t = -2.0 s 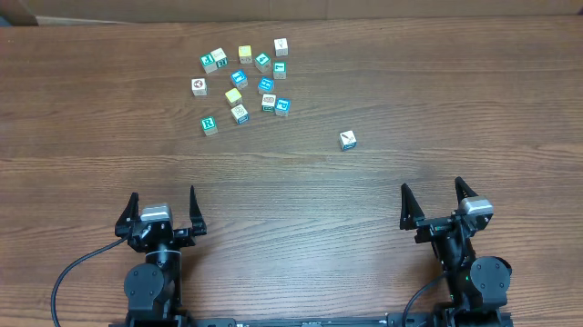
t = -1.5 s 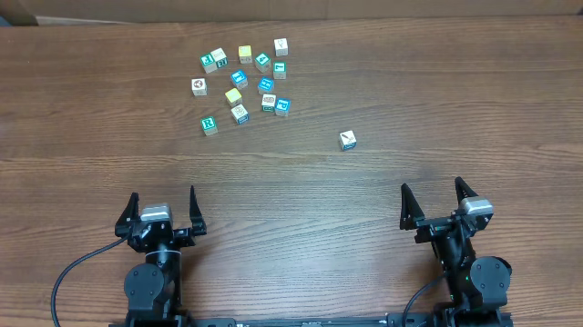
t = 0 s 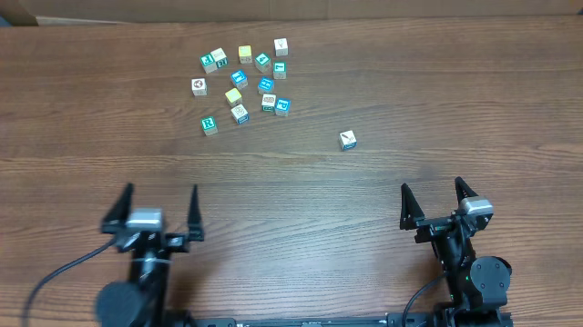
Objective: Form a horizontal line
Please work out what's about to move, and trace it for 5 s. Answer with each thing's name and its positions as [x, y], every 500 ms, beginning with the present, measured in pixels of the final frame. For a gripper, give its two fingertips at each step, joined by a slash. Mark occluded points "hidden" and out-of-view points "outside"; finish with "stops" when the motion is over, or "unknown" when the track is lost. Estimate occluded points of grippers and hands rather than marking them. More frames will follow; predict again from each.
robot's left gripper: [132, 185]/[189, 186] [107, 124]/[179, 137] [174, 93]/[175, 93] [181, 81]/[216, 74] [209, 67]/[243, 64] [222, 73]/[251, 72] [229, 77]/[244, 75] [226, 78]/[242, 76] [225, 68]/[238, 66] [189, 65]/[208, 61] [221, 130]/[243, 129]

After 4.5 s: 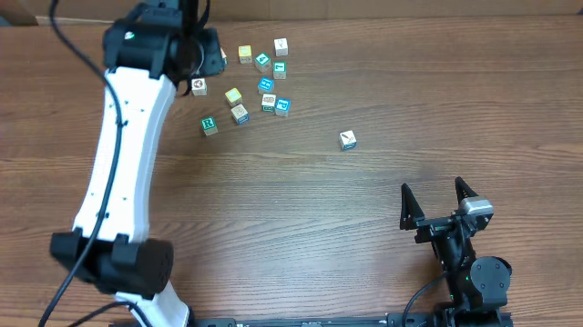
robot's left gripper: [189, 65]/[208, 61] [221, 130]/[243, 129] [185, 141]/[212, 136] [169, 163]/[203, 155] [185, 180]/[217, 171] [191, 186]/[225, 179] [173, 195]/[214, 188] [173, 181]/[214, 168] [176, 118]/[214, 98] [170, 111]/[208, 90] [128, 130]/[164, 104]

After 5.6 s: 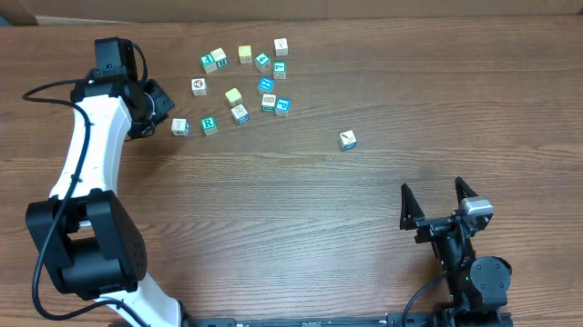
robot's left gripper: [159, 115]/[159, 115] [105, 162]/[105, 162] [112, 111]/[121, 103] [143, 107]/[186, 101] [143, 124]/[182, 119] [152, 126]/[188, 121] [161, 126]/[178, 124] [149, 107]/[169, 103] [188, 118]/[217, 117] [143, 115]/[174, 109] [165, 128]/[184, 125]

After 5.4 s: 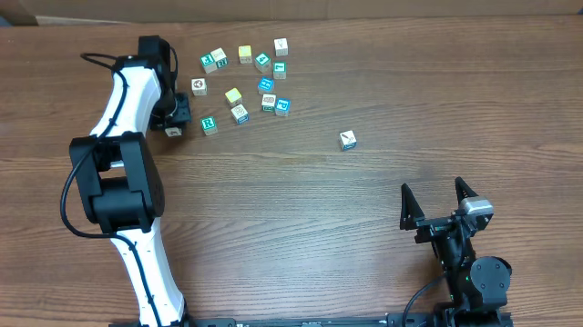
blue and white letter block: [173, 128] [201, 127] [267, 151] hidden hidden hidden hidden hidden hidden hidden [274, 152]
robot's left gripper: [168, 126]/[178, 125] [181, 113]/[190, 111] [266, 144]/[275, 144] [271, 161]/[279, 160] [272, 154]/[280, 154] [264, 147]/[272, 145] [265, 148]/[278, 146] [267, 150]/[276, 149] [265, 152]/[279, 150] [265, 154]/[282, 151] [248, 91]/[276, 88]

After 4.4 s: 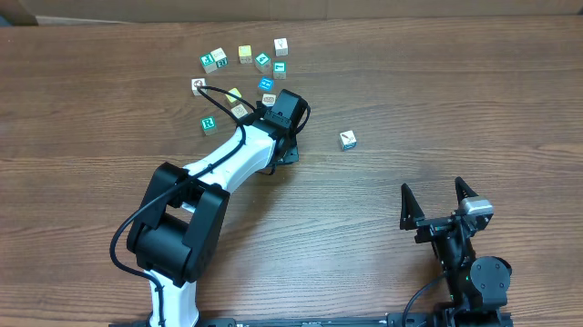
robot's left gripper: [266, 153]/[281, 151] [257, 118]/[283, 116] [161, 39]/[194, 29] [174, 80]/[211, 75] [175, 87]/[211, 82] [180, 93]/[202, 90] [187, 91]/[200, 90] [190, 84]/[198, 83] [189, 86]/[199, 85] [189, 86]/[199, 85] [178, 70]/[186, 68]

